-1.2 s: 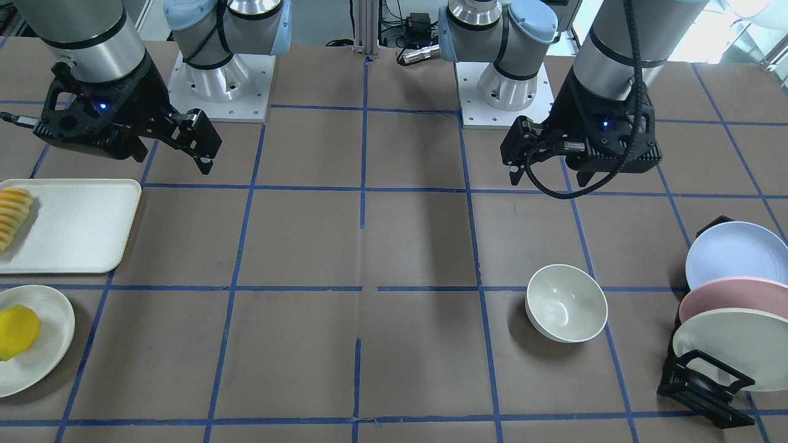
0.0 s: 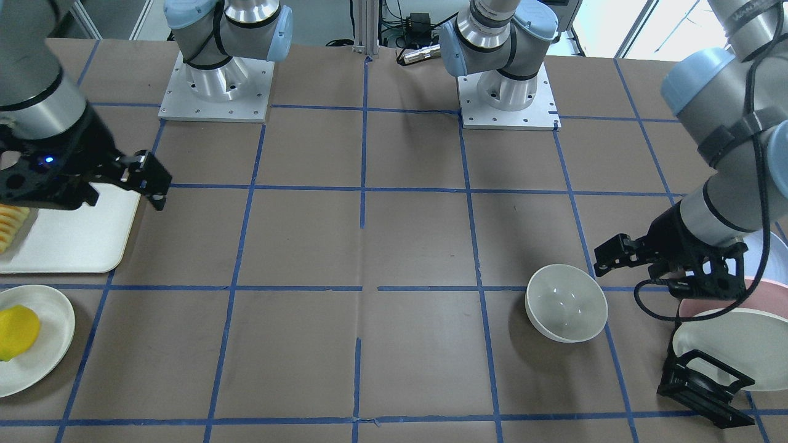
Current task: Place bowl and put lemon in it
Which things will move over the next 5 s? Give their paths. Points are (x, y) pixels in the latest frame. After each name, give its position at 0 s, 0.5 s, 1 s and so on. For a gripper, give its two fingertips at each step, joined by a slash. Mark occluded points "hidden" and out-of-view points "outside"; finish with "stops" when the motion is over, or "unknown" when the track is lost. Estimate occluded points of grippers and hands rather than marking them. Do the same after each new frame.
white bowl: (566, 303) (566, 303) (566, 303) (535, 299) (475, 291) (418, 284) (396, 285) (374, 286) (359, 287) stops
yellow lemon: (15, 332) (15, 332) (15, 332) (14, 331) (12, 330) (13, 327) (55, 304) (96, 281) (150, 268) (228, 276) (306, 283)
robot's left gripper: (646, 272)/(596, 270) (623, 302)/(580, 300) (606, 313)/(574, 311) (588, 313)/(588, 313) (548, 307)/(548, 307) (444, 299)/(444, 299) (396, 294)/(396, 294) (404, 301)/(388, 298) (480, 295)/(430, 290) (551, 230)/(492, 225) (575, 191)/(514, 183)
robot's right gripper: (163, 202)/(102, 197) (50, 270)/outside (26, 315)/outside (37, 326)/outside (38, 329)/outside (28, 320)/outside (39, 285)/(1, 287) (96, 266)/(58, 266) (181, 257)/(143, 255) (288, 257)/(251, 256) (361, 273)/(328, 274)

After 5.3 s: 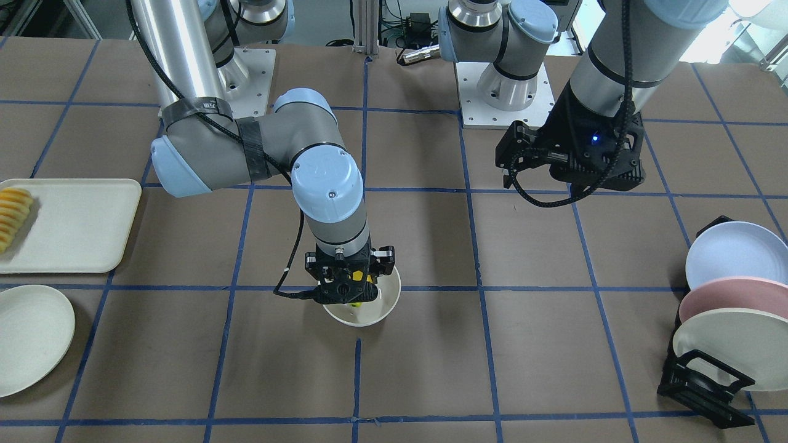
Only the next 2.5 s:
robot's right gripper: (371, 278)/(339, 280) (373, 288)/(342, 290) (373, 290)/(341, 292) (373, 283)/(326, 285) (279, 254)/(224, 246) (215, 215)/(157, 204)

